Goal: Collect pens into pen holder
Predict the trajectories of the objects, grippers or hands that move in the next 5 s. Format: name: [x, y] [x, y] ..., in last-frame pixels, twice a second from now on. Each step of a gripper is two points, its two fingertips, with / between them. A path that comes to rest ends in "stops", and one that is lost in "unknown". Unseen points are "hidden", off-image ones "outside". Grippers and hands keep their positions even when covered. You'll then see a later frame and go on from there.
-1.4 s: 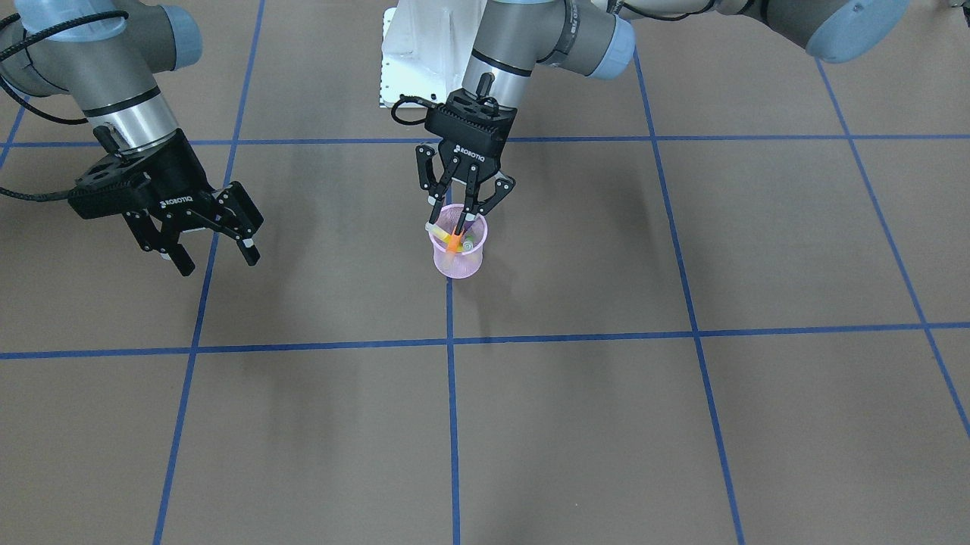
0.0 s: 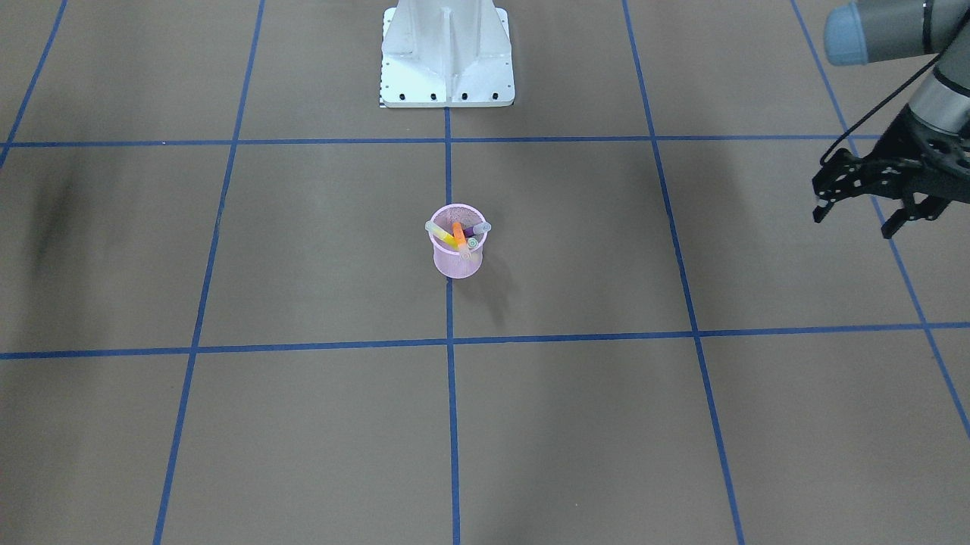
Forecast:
robot's left gripper: [881, 236]/[818, 221] outside/[921, 207] outside/[944, 201] outside/[954, 207] outside/[968, 213] outside/[960, 208] outside/[944, 196] outside/[946, 191] outside/[962, 194] outside/[961, 179] outside/[958, 169]

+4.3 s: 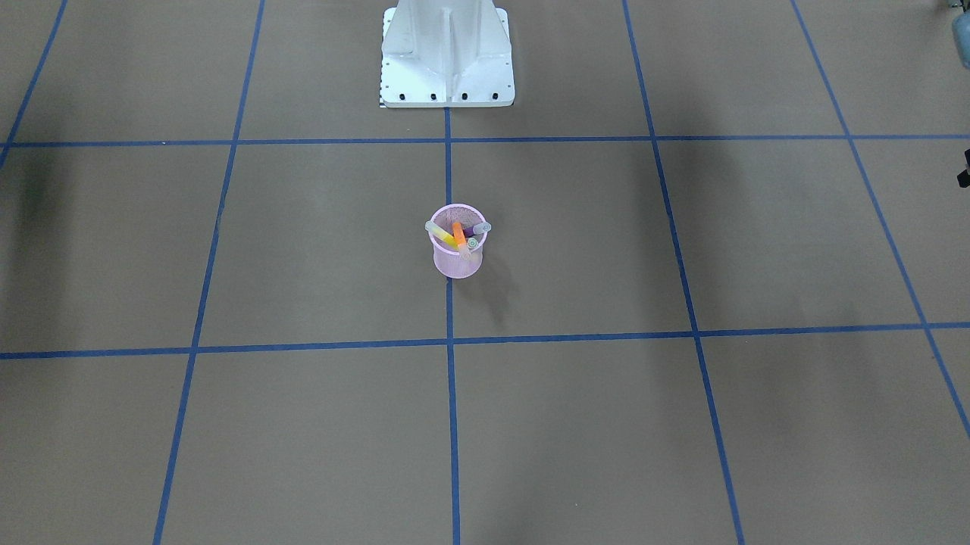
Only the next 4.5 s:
robot's left gripper: outside/[962, 185] outside/[959, 171] outside/[956, 169] outside/[944, 165] stops

